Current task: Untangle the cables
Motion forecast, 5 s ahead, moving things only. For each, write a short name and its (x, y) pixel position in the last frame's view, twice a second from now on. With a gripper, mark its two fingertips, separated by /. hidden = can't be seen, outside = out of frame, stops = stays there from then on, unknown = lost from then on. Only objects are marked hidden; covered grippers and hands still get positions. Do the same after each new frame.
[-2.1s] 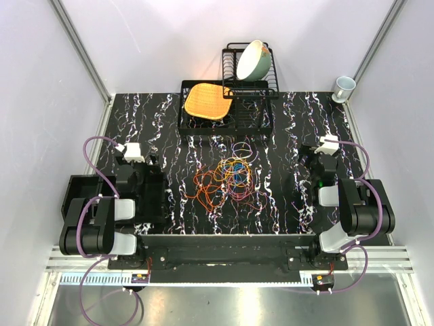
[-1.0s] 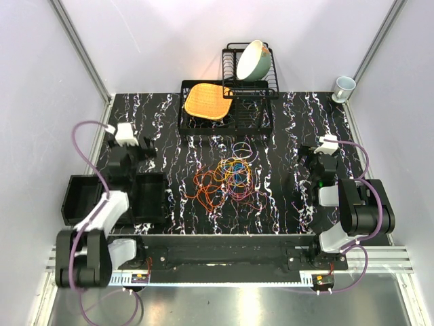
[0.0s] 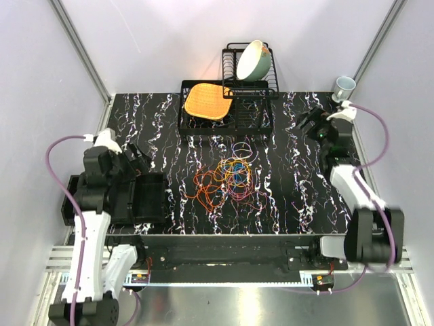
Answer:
brown cable: (232, 178) (232, 178) (232, 178) (232, 178) (232, 177) (230, 172) (213, 139) (202, 116) (154, 106) (141, 142) (128, 149)
left gripper: (131, 143)/(151, 162) (157, 146)/(171, 166) (208, 151)/(208, 172) (236, 167)/(232, 182) (233, 172)/(229, 180) (225, 167)/(223, 170) (199, 118)/(198, 120) (184, 89)/(183, 93) (131, 80)/(132, 83) (111, 103)/(113, 106) (102, 127)/(104, 129)
right gripper: (296, 126)/(315, 107) (289, 139)/(310, 123) (287, 138)/(308, 122) (285, 141)/(306, 124) (284, 140)/(305, 124) (283, 140)/(304, 124) (282, 140)/(303, 124) (281, 140)/(302, 124) (280, 139)/(302, 123) stops

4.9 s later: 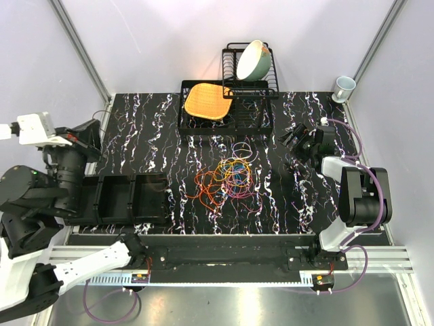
brown cable: (125, 139) (135, 173) (143, 188) (148, 198) (148, 201) (145, 198) (147, 203) (148, 206) (147, 197) (150, 198) (151, 194)
left gripper: (98, 120)/(100, 122) (112, 146)/(114, 148) (124, 164)/(126, 166) (139, 181)/(140, 183) (151, 182)/(152, 184) (137, 183)/(139, 184) (134, 197)/(136, 198) (130, 201)/(132, 202) (132, 184)/(134, 185) (139, 182)/(141, 184) (141, 178)/(143, 180)

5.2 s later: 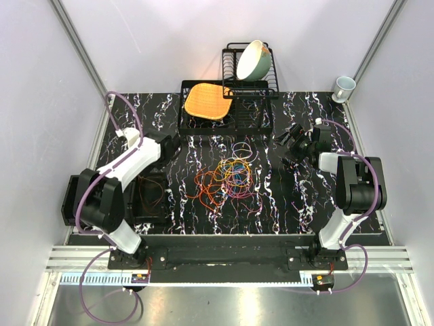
brown cable: (151, 192) (149, 192) (151, 195) (152, 199) stops
left gripper: (140, 176)/(142, 177) (136, 176)/(138, 178) (145, 179)/(147, 180) (150, 184)/(152, 185) (154, 190)/(157, 191) (145, 194)/(147, 195) (141, 189)/(143, 190) (148, 188)/(150, 189) (153, 187)/(155, 189) (154, 187)/(156, 188) (141, 189)/(144, 190)
right gripper: (274, 140)/(297, 124) (274, 140)/(297, 124) (274, 140)/(297, 124) (274, 140)/(297, 124) (274, 140)/(297, 124) (274, 140)/(297, 124) (274, 139)/(297, 123) (274, 140)/(297, 123) (274, 140)/(297, 124) (274, 140)/(297, 124) (263, 145)/(283, 130)

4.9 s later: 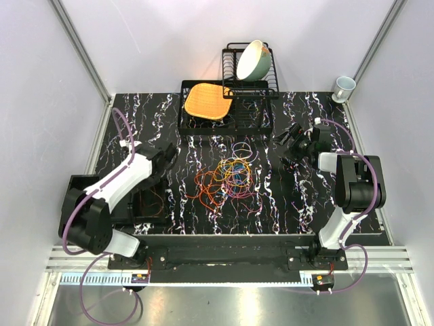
left gripper: (142, 188)/(144, 190) (139, 192)/(144, 193) (137, 190)/(144, 190) (137, 190)/(144, 190) (137, 190)/(144, 189) (137, 189)/(145, 188) (138, 180)/(150, 176) (139, 185)/(155, 178) (139, 189)/(156, 181) (138, 189)/(155, 182) (138, 188)/(152, 183)
right gripper: (274, 140)/(297, 124) (223, 162)/(231, 152) (185, 193)/(189, 181) (167, 196)/(173, 185) (160, 198)/(165, 190) (157, 198)/(160, 194) (156, 197)/(158, 195) (156, 197)/(158, 195) (156, 197)/(158, 195) (155, 199)/(160, 192) (189, 173)/(193, 165)

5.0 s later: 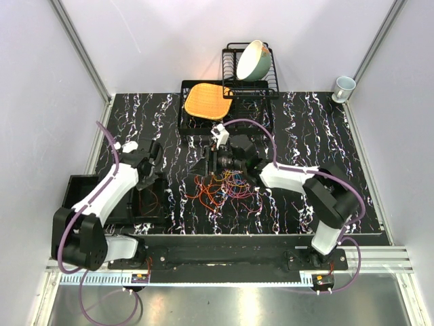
left gripper: (138, 188)/(152, 183) (147, 190)/(157, 187) (145, 190)/(158, 186) (147, 185)/(161, 181) (152, 181)/(165, 174) (207, 163)/(206, 172) (235, 155)/(230, 168) (244, 176)/(238, 186) (242, 183)/(235, 190) (240, 185)/(234, 190) (235, 188)/(232, 190)
right gripper: (189, 173)/(193, 165) (188, 175)/(193, 168) (188, 175)/(193, 168) (188, 175)/(193, 168) (197, 170)/(202, 161) (245, 155)/(255, 138) (261, 156)/(270, 135) (262, 157)/(271, 135) (259, 159)/(269, 136) stops

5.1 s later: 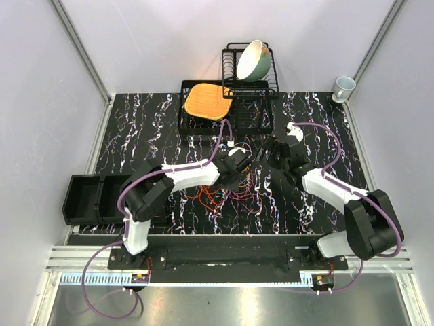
pink cable: (241, 190) (241, 192) (241, 191) (241, 191) (239, 179) (210, 155) (164, 146) (126, 151) (113, 174) (116, 187) (114, 196)
left gripper: (235, 188)/(232, 190) (233, 187)/(231, 189) (232, 187)/(230, 188) (232, 187)/(230, 188) (233, 171)/(231, 172) (199, 144)/(197, 145) (157, 130)/(155, 132) (123, 130)/(121, 132) (113, 146)/(111, 148) (118, 163)/(116, 165) (116, 173)/(114, 175)

